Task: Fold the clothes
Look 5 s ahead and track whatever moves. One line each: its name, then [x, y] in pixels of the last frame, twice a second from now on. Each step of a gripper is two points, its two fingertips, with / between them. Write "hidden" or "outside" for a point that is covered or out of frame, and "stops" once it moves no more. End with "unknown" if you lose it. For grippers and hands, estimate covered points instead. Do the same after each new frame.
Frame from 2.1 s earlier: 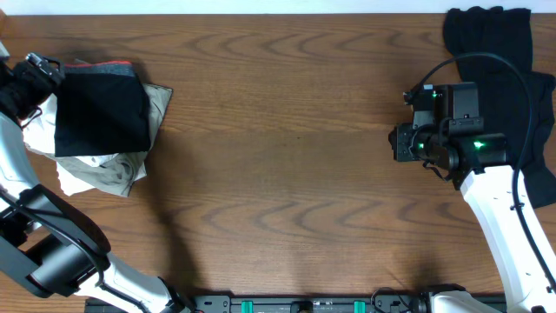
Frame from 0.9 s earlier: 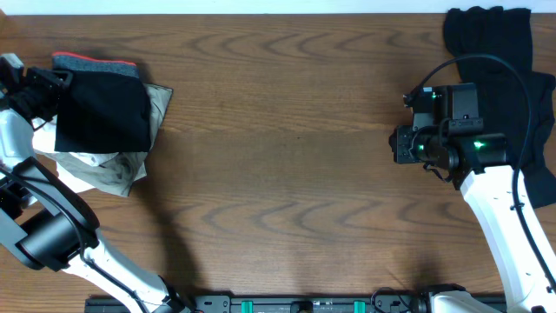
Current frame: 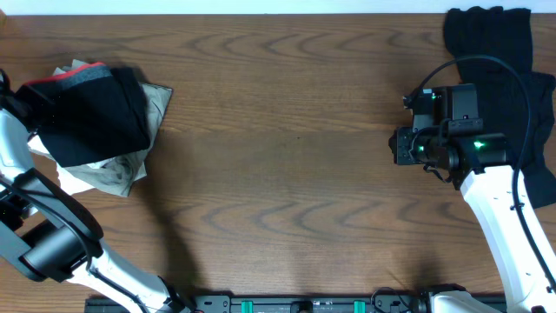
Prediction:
black shorts with red-trimmed gray waistband: [90, 114] [95, 111] [101, 108] stops
robot's left gripper: [30, 122]/[46, 103] [39, 112]/[58, 90] [59, 112]/[77, 90] [10, 100]/[40, 69] [44, 78]/[64, 49] [87, 108]/[97, 80] [60, 98]/[84, 70] [137, 70]/[184, 65] [165, 103]/[212, 104] [159, 169]/[208, 176] [161, 181]/[209, 188]
robot's right gripper: [391, 141]/[402, 141] [391, 141]/[402, 141] [391, 141]/[402, 141] [388, 142]/[405, 141] [388, 143]/[404, 142] [388, 143]/[404, 142] [374, 135]/[417, 133] [381, 110]/[424, 109] [393, 127]/[439, 127] [412, 177]/[462, 180] [407, 201]/[451, 212]

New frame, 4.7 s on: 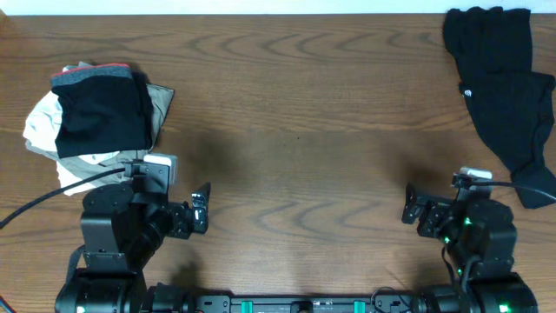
robot's left gripper: [161, 180]/[209, 186] [161, 181]/[209, 188] [161, 181]/[209, 188] [161, 182]/[209, 188] [161, 182]/[209, 188] [161, 182]/[209, 188] [161, 182]/[209, 188] [164, 210]/[210, 216] [173, 183]/[217, 190] [171, 171]/[216, 182] [157, 174]/[204, 178]
robot's right gripper: [409, 186]/[455, 194] [407, 205]/[451, 217] [411, 201]/[457, 211] [413, 179]/[462, 182] [402, 175]/[450, 172] stops

